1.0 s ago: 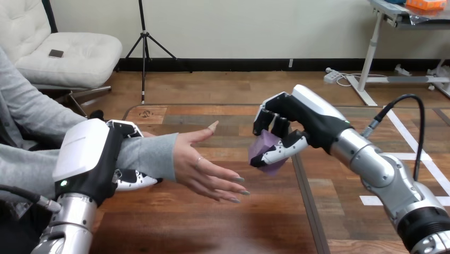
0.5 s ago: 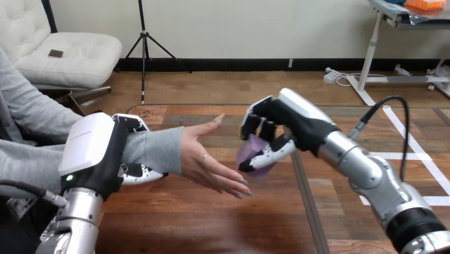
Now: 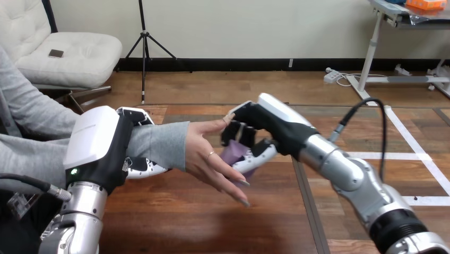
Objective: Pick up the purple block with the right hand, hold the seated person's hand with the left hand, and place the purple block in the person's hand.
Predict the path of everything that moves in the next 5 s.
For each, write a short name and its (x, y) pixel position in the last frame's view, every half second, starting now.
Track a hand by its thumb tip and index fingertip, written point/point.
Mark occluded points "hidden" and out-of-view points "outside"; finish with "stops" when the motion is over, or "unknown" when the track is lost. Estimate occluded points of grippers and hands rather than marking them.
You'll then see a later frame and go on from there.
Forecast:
purple block: (238, 161) (225, 159) (224, 157) (223, 154) (224, 151) (225, 151) (226, 150) (228, 148) (229, 146) (226, 137) (222, 125)
left robot hand: (171, 168)/(155, 129) (173, 168)/(157, 128) (173, 168)/(158, 128) (173, 168)/(159, 128) (174, 167)/(161, 127) (175, 166)/(162, 127) (177, 166)/(163, 124) (180, 164)/(165, 120) (182, 163)/(167, 116) (186, 155)/(165, 115) (189, 146)/(162, 114)
right robot hand: (228, 172)/(224, 142) (217, 168)/(210, 139) (215, 166)/(207, 136) (213, 163)/(204, 133) (214, 161)/(204, 130) (215, 161)/(206, 129) (217, 156)/(205, 125) (218, 149)/(204, 119) (220, 142)/(203, 113) (223, 131)/(210, 108) (226, 119)/(219, 103)
human hand on the right: (233, 116)/(249, 185) (238, 135)/(250, 187) (235, 136)/(246, 185) (233, 138)/(243, 183) (235, 133)/(241, 181) (235, 133)/(242, 181) (237, 131)/(245, 180) (239, 129)/(250, 177) (241, 127)/(254, 175) (229, 116)/(236, 129) (214, 103)/(212, 72)

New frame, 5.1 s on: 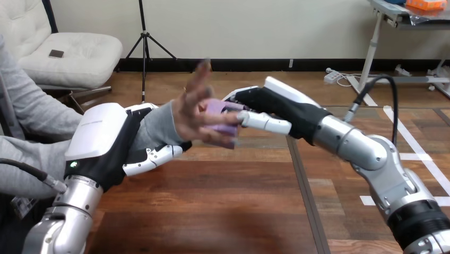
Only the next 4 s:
purple block: (221, 123) (216, 111) (225, 119) (222, 148) (190, 167) (149, 170) (142, 170) stops
left robot hand: (190, 144)/(162, 114) (183, 137)/(159, 111) (175, 138)/(164, 114) (169, 151)/(172, 125) (158, 169)/(170, 133) (151, 193)/(154, 139) (143, 206)/(134, 141) (137, 211)/(131, 148) (139, 215)/(141, 159)
right robot hand: (226, 116)/(221, 102) (248, 108)/(238, 104) (269, 109)/(256, 111) (292, 119)/(271, 119) (315, 129)/(283, 123) (316, 155)/(284, 146) (320, 178)/(282, 170) (323, 182)/(281, 171) (330, 180)/(286, 167)
human hand on the right: (211, 100)/(207, 61) (204, 90)/(196, 38) (211, 98)/(216, 67) (221, 131)/(237, 131) (202, 159)/(219, 171) (152, 167)/(167, 169) (149, 164)/(159, 166) (150, 163)/(160, 165) (146, 162)/(160, 165)
human hand on the left: outside outside (149, 135)/(156, 145) (151, 136)/(158, 147) (154, 138)/(160, 149) (160, 139)/(161, 148) stops

